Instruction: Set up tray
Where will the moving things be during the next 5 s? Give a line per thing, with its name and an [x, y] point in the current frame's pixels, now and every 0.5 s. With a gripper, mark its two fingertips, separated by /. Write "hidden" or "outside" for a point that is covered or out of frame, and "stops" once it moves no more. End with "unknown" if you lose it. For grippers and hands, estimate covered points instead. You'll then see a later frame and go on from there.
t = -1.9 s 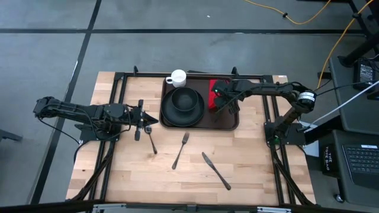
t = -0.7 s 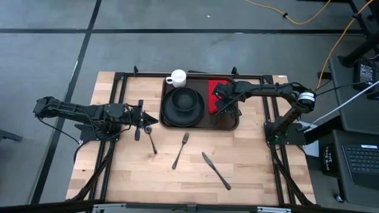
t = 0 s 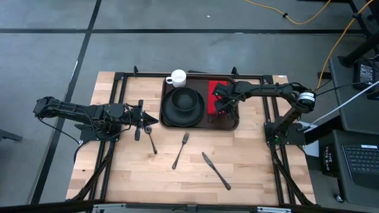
robot's left gripper: [159, 121]/[159, 122] [159, 121]/[159, 122] [159, 121]/[159, 122] [159, 121]/[159, 122] [158, 122]/[158, 122] [158, 122]/[158, 122] [158, 122]/[158, 122] [158, 122]/[158, 122] [158, 121]/[158, 122] [164, 131]/[164, 131] [173, 137]/[173, 137]
robot's right gripper: [224, 111]/[223, 108] [224, 112]/[223, 108] [221, 105]/[221, 102] [214, 106]/[214, 106] [209, 121]/[209, 120] [206, 120]/[206, 120] [202, 128]/[203, 127] [200, 139]/[200, 138] [202, 135]/[203, 134] stops

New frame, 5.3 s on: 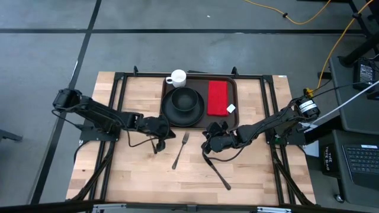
metal fork: [181, 150] [181, 150] [181, 150] [181, 150] [181, 150] [181, 150] [180, 151] [178, 151] [175, 154] [175, 149] [172, 140]
robot's left gripper: [176, 136]/[176, 137] [176, 142]/[176, 143] [179, 143]/[179, 143] [184, 146]/[184, 146] [182, 145]/[183, 147] [181, 145]/[183, 149] [180, 146]/[182, 149] [177, 149]/[178, 151] [176, 152]/[176, 153] [178, 146]/[178, 147] [178, 133]/[178, 133]
robot's right gripper: [202, 134]/[203, 133] [202, 134]/[203, 133] [202, 134]/[203, 133] [203, 139]/[204, 138] [204, 142]/[204, 141] [204, 142]/[204, 141] [204, 142]/[204, 141] [204, 142]/[205, 141] [204, 142]/[205, 141] [203, 144]/[203, 143] [197, 143]/[197, 142]

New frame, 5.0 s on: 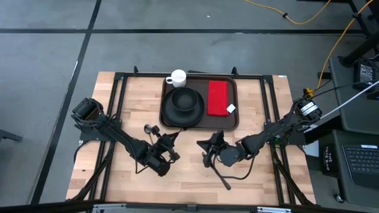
robot's right gripper: [197, 143]/[197, 142] [193, 136]/[194, 135] [190, 128]/[191, 126] [187, 130]/[188, 128] [187, 136]/[188, 133] [189, 143]/[190, 141] [189, 139]/[190, 136] [188, 138]/[189, 136] [188, 141]/[189, 139] [187, 140]/[189, 133] [185, 133]/[188, 126]

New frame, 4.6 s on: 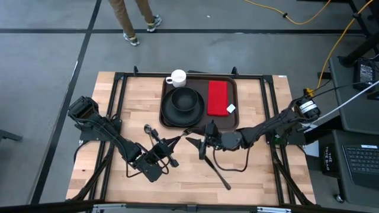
metal fork: [177, 139] [178, 138] [179, 137] [180, 136] [180, 136] [183, 130] [188, 123] [191, 114] [204, 115] [213, 110] [217, 101]
robot's left gripper: [180, 137]/[180, 137] [180, 136]/[180, 136] [182, 132]/[182, 133] [183, 134]/[183, 134] [184, 136]/[185, 136] [177, 142]/[178, 144] [159, 135]/[160, 137] [168, 132]/[168, 132] [179, 136]/[179, 136] [175, 129]/[175, 129] [176, 121]/[176, 122]
robot's right gripper: [186, 138]/[189, 130] [185, 132]/[188, 127] [188, 126]/[188, 125] [188, 125]/[188, 125] [188, 124]/[188, 124] [189, 120]/[189, 119] [193, 115]/[193, 115] [191, 105]/[191, 105] [205, 104]/[205, 104] [215, 98]/[215, 98] [220, 86]/[220, 86]

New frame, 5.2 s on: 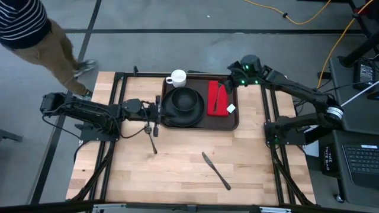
robot's right gripper: [219, 81]/[219, 81] [217, 80]/[217, 80] [217, 81]/[217, 81] [217, 82]/[217, 82] [216, 85]/[216, 85] [217, 84]/[218, 84] [218, 84]/[218, 84] [217, 86]/[217, 86] [217, 86]/[217, 86] [217, 90]/[217, 90] [216, 90]/[217, 90]

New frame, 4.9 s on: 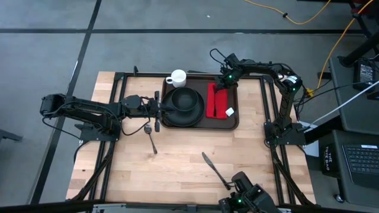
robot's left gripper: [177, 111]/[177, 111] [177, 111]/[177, 111] [177, 111]/[177, 111] [176, 112]/[176, 113] [166, 112]/[166, 112] [150, 119]/[150, 119] [145, 122]/[145, 122] [145, 123]/[145, 124] [143, 123]/[143, 123] [142, 122]/[144, 124] [141, 125]/[144, 127]
robot's right gripper: [216, 90]/[217, 90] [217, 89]/[218, 89] [224, 79]/[225, 79] [223, 90]/[223, 90] [218, 108]/[218, 108] [217, 115]/[217, 115] [217, 115]/[217, 115] [216, 114]/[216, 113] [212, 115]/[212, 114] stops

